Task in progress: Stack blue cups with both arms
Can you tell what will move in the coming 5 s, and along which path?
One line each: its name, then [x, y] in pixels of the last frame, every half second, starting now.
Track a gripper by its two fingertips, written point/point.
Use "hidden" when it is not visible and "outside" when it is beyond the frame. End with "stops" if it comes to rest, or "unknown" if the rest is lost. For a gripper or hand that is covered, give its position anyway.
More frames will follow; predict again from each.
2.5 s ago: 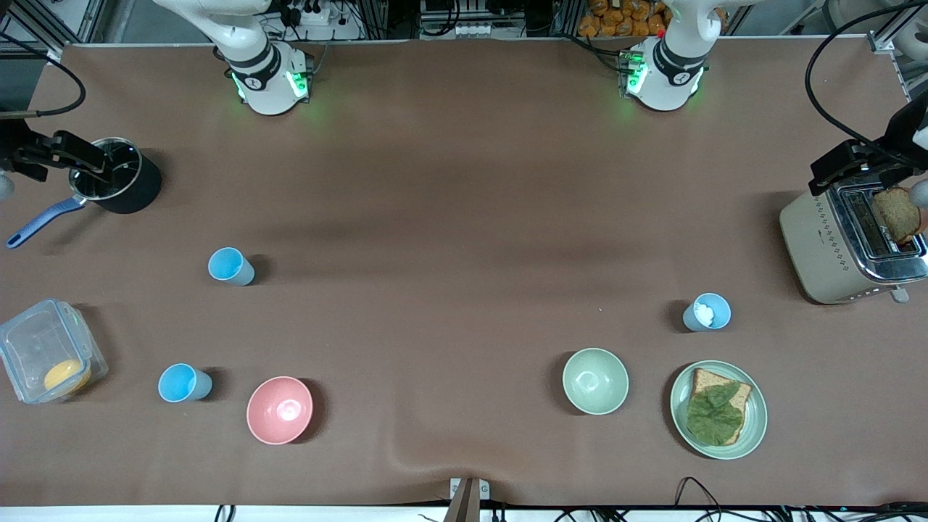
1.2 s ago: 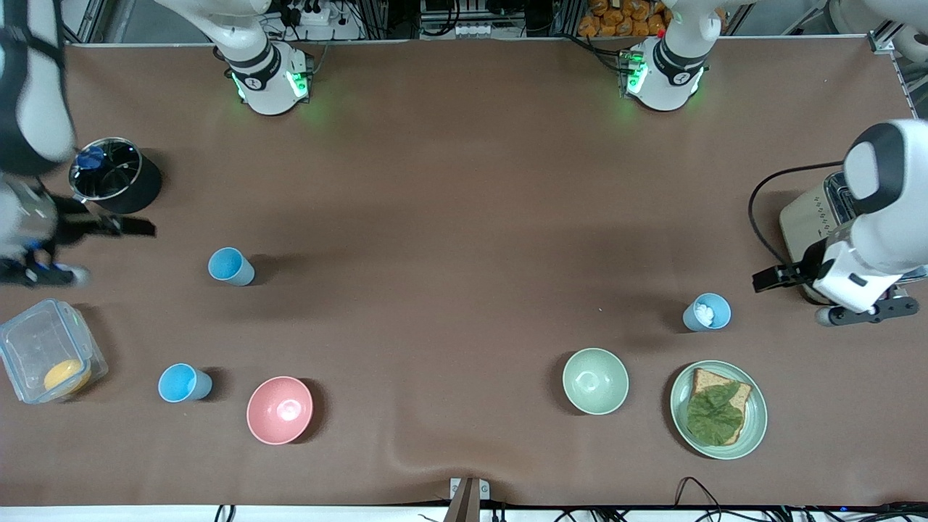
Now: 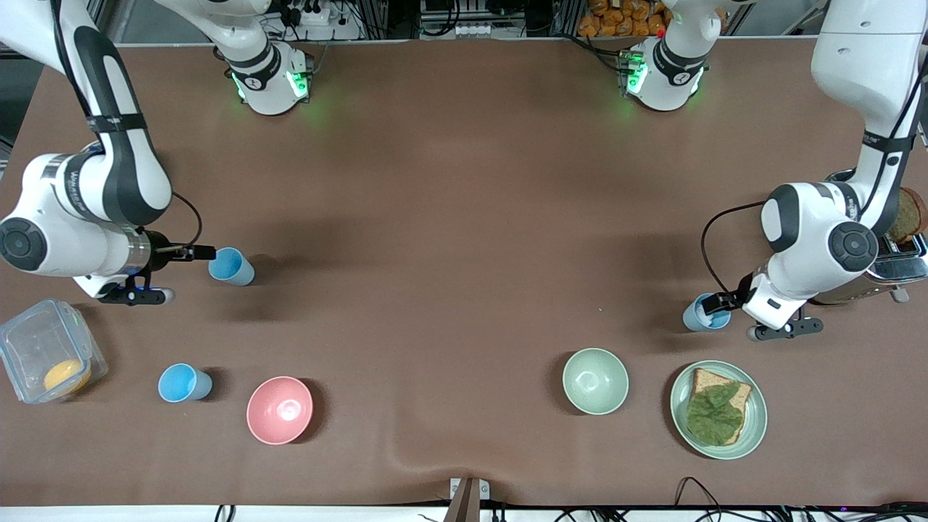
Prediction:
empty blue cup: [231, 265] [231, 265] [231, 265] [231, 265] [231, 265] [229, 265] [224, 263] [238, 262] [280, 260] [366, 247] [437, 233]
blue cup with white contents: [706, 313] [708, 314] [704, 313] [649, 296] [555, 269] [495, 252] [482, 254] [474, 255] stops
robot's left gripper: [707, 312]/[744, 306] [716, 312]/[728, 310] [723, 314]/[725, 314] [668, 294]/[669, 294] [563, 258]/[564, 257] [496, 245]/[497, 244] [488, 248]/[489, 247] [476, 257]/[495, 246] [552, 242]/[595, 221] [683, 235]/[738, 217] [741, 227]/[798, 215]
robot's right gripper: [172, 253]/[212, 254] [185, 257]/[223, 258] [193, 263]/[229, 264] [198, 263]/[231, 264] [215, 264]/[221, 264] [215, 266]/[217, 266] [206, 261]/[208, 261] [215, 260]/[217, 260] [267, 258]/[269, 258] [356, 239]/[357, 239] [432, 227]/[434, 227]

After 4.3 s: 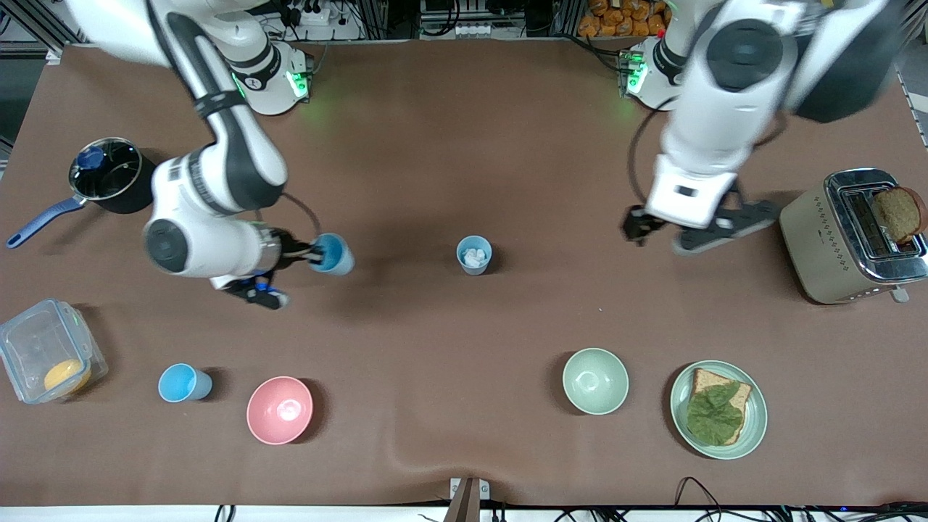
empty blue cup: [332, 254] [411, 237] [468, 229] [472, 236] [474, 242] stops
robot's left gripper: [640, 241]/[691, 221] [722, 229]/[781, 214] [764, 222]/[822, 210] [780, 214]/[838, 202] stops
robot's right gripper: [320, 249]/[321, 250] [400, 232]/[402, 232] [455, 223]/[457, 224] [458, 229]/[460, 230] [460, 235]/[462, 235] [439, 242]/[466, 252] [335, 261]/[377, 271] [240, 251]/[284, 255] [139, 204]/[187, 203] [84, 191]/[136, 190] [68, 178]/[123, 177]

